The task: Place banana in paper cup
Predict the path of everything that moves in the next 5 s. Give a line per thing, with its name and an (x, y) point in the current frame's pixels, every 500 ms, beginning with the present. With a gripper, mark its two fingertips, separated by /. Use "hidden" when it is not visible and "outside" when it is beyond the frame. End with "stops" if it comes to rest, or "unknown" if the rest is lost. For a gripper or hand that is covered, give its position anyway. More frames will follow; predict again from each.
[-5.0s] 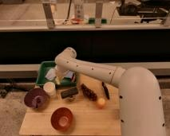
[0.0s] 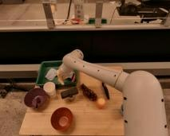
yellow banana: (61, 77) (60, 78) (58, 79) (54, 80) (50, 81) (49, 84) stops
robot's right gripper: (61, 77)/(60, 76) (61, 77)/(60, 76) (57, 78)/(56, 78) (51, 80)/(47, 80) (57, 82)/(42, 80) (58, 82)/(40, 79) stops

